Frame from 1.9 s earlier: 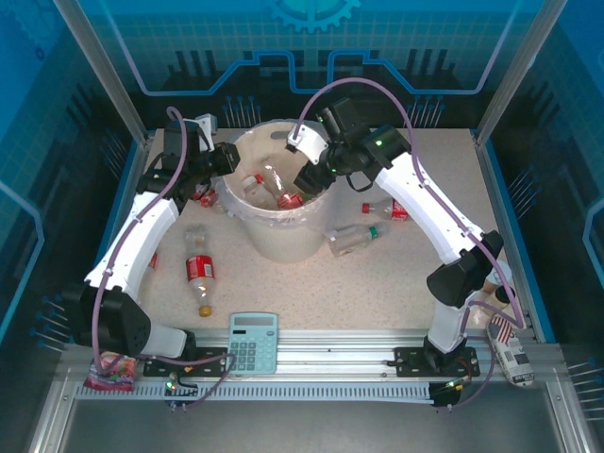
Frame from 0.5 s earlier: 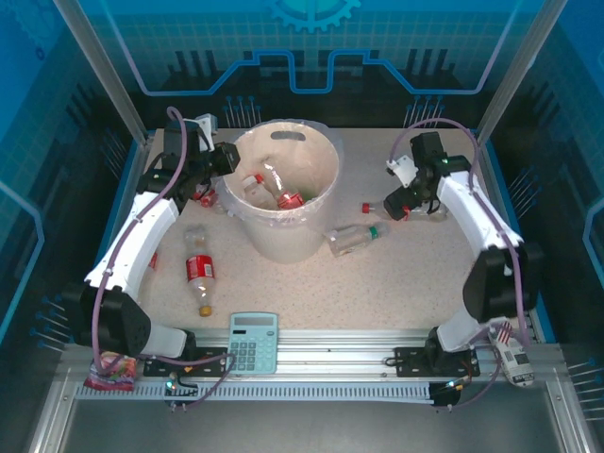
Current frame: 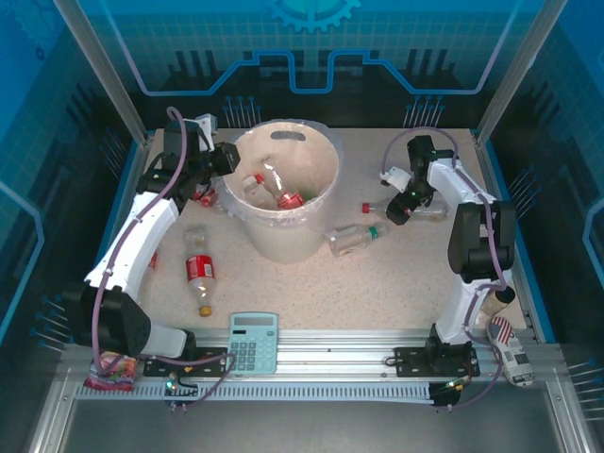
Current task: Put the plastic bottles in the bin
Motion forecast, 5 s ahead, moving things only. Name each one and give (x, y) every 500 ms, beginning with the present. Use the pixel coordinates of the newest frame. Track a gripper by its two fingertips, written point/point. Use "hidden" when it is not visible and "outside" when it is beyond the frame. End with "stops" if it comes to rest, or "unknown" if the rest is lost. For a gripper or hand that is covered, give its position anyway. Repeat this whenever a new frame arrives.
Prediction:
clear cola bottle with red cap: (404, 210) (405, 208) (406, 209) (399, 186) (388, 152) (351, 128) (297, 137) (273, 161) (276, 180) (276, 185) (274, 188)
robot's right gripper: (396, 218)/(414, 196) (389, 221)/(406, 200) (391, 218)/(404, 204) (397, 199)/(410, 189) (380, 151)/(396, 142) (335, 126)/(352, 115) (279, 132)/(293, 116) (256, 170)/(268, 154) (260, 188)/(275, 168) (263, 189)/(282, 165) (260, 180)/(282, 153)

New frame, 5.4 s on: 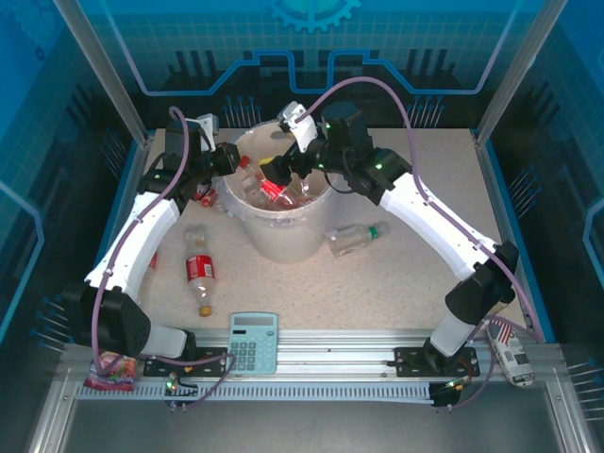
clear bottle with green neck band: (356, 238) (356, 238) (356, 238) (356, 238) (356, 238) (356, 238) (356, 238) (360, 238) (381, 220) (367, 177) (353, 134)
robot's right gripper: (262, 163)/(287, 135) (291, 145)/(322, 118) (347, 187)/(377, 179) (370, 225)/(394, 236) (378, 220)/(392, 241) (369, 222)/(382, 242) (371, 224)/(380, 239) (371, 221)/(376, 231) (395, 199)/(401, 207) (425, 129)/(436, 134) (366, 93)/(380, 91)

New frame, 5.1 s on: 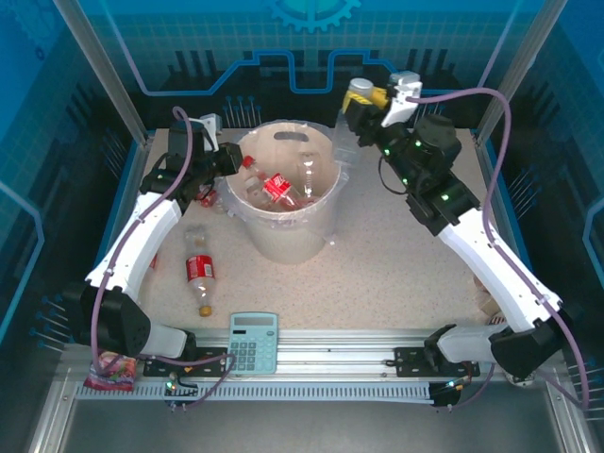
clear cola bottle with red cap: (278, 189) (279, 189) (280, 189) (281, 189) (282, 189) (283, 189) (314, 195) (344, 203) (343, 204) stops
clear bottle with green neck band: (350, 126) (291, 159) (275, 180) (269, 191) (265, 197) (263, 200) (293, 205) (322, 213) (321, 215) stops
white bin with plastic liner: (284, 192) (284, 192) (284, 192) (284, 192) (285, 192) (286, 192) (318, 199) (349, 208) stops
robot's left gripper: (234, 154)/(239, 153) (235, 154)/(240, 153) (235, 154)/(240, 153) (234, 154)/(239, 153) (234, 154)/(239, 153) (236, 154)/(241, 153) (274, 156)/(279, 155) (306, 160)/(312, 160) (297, 161)/(319, 162) (265, 167)/(299, 168) (192, 240)/(225, 230)
robot's right gripper: (352, 95)/(365, 92) (277, 142)/(288, 135) (260, 162)/(270, 155) (252, 179)/(272, 165) (253, 181)/(280, 159) (280, 146)/(312, 123) (385, 146)/(417, 148) (408, 168)/(429, 176) (402, 174)/(415, 179) (394, 176)/(403, 179) (393, 173)/(401, 176)

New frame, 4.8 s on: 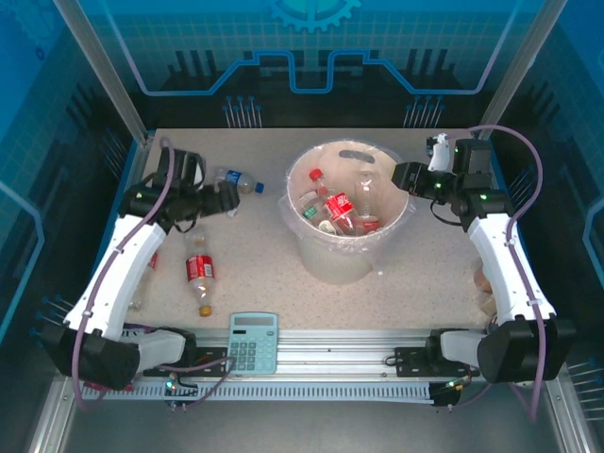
red-label bottle with yellow cap: (200, 269) (200, 269) (201, 269) (202, 250) (202, 203) (262, 154) (345, 127) (346, 166) (347, 183) (352, 199) (354, 209)
robot's left gripper: (198, 206)/(232, 198) (184, 256)/(218, 244) (185, 272)/(217, 260) (195, 270)/(215, 261) (198, 232)/(216, 224) (245, 132)/(265, 131) (339, 130)/(356, 138) (343, 166)/(357, 178) (342, 181)/(355, 195) (344, 169)/(364, 191) (348, 175)/(362, 189)
robot's right gripper: (393, 173)/(402, 176) (392, 173)/(401, 176) (392, 173)/(401, 176) (392, 173)/(401, 176) (391, 175)/(400, 177) (390, 177)/(400, 180) (389, 178)/(399, 180) (388, 178)/(398, 180) (385, 175)/(399, 178) (400, 152)/(415, 156) (387, 149)/(396, 150)

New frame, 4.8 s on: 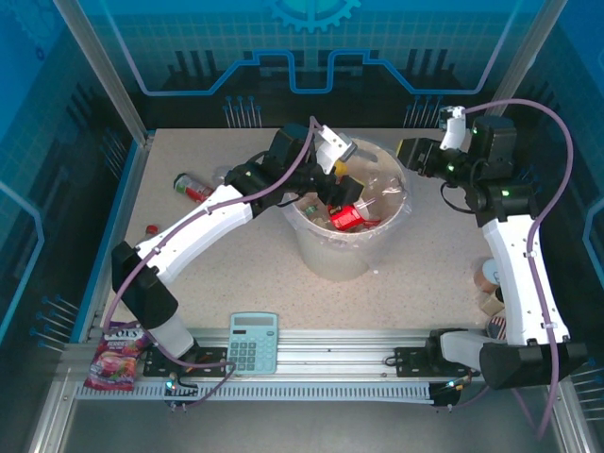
clear cola bottle with red cap: (338, 205) (336, 205) (333, 206) (330, 206) (325, 204) (319, 203) stops
clear bottle with green neck band: (319, 218) (316, 219) (312, 221) (311, 221) (304, 220) (298, 218) stops
red-label bottle with yellow cap: (355, 209) (352, 209) (349, 210) (345, 209) (340, 206) (334, 203) stops
red-label bottle with red cap: (142, 269) (142, 269) (142, 269) (142, 269) (142, 269) (142, 269) (142, 269) (142, 269) (147, 268) (157, 263) (169, 225)
white bin with plastic liner: (344, 207) (342, 207) (340, 209) (336, 209) (330, 208) (323, 208) stops
robot's left gripper: (347, 171)/(363, 187) (346, 176)/(360, 190) (337, 177)/(354, 189) (330, 172)/(354, 187) (335, 176)/(358, 192) (233, 158)/(268, 161) (139, 201)/(176, 187) (120, 255)/(151, 236) (134, 267)/(163, 251) (147, 259)/(168, 249) (157, 211)/(177, 202)
robot's right gripper: (399, 146)/(410, 148) (379, 164)/(387, 165) (373, 163)/(380, 163) (362, 157)/(370, 158) (361, 143)/(373, 143) (395, 150)/(408, 153) (391, 152)/(403, 155) (388, 154)/(398, 157) (390, 153)/(400, 157) (390, 154)/(401, 158) (389, 162)/(398, 166)

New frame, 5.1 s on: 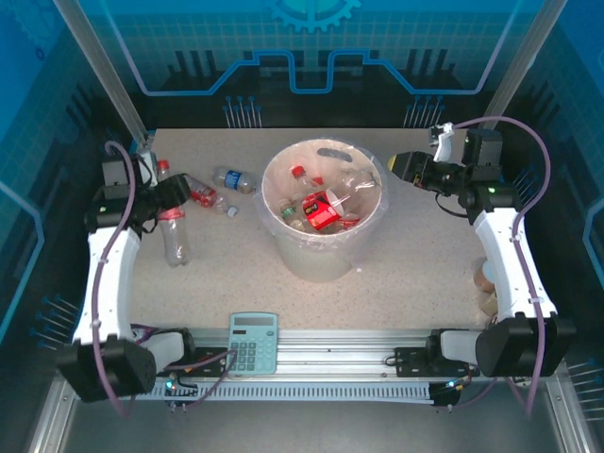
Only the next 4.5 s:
red-label bottle with red cap: (172, 215) (215, 186) (257, 156) (294, 136) (304, 158) (315, 179) stops
robot's left gripper: (162, 195)/(183, 187) (201, 140)/(222, 143) (260, 108)/(279, 119) (308, 117)/(324, 128) (320, 152)/(335, 160) (322, 154)/(343, 168) (325, 157)/(338, 166) (326, 156)/(342, 166) (294, 132)/(322, 148) (188, 161)/(217, 146)
robot's right gripper: (389, 163)/(398, 167) (379, 176)/(387, 178) (378, 175)/(384, 177) (378, 175)/(384, 177) (377, 175)/(383, 177) (377, 175)/(383, 176) (376, 175)/(382, 177) (376, 174)/(383, 176) (371, 167)/(384, 170) (377, 163)/(398, 165)

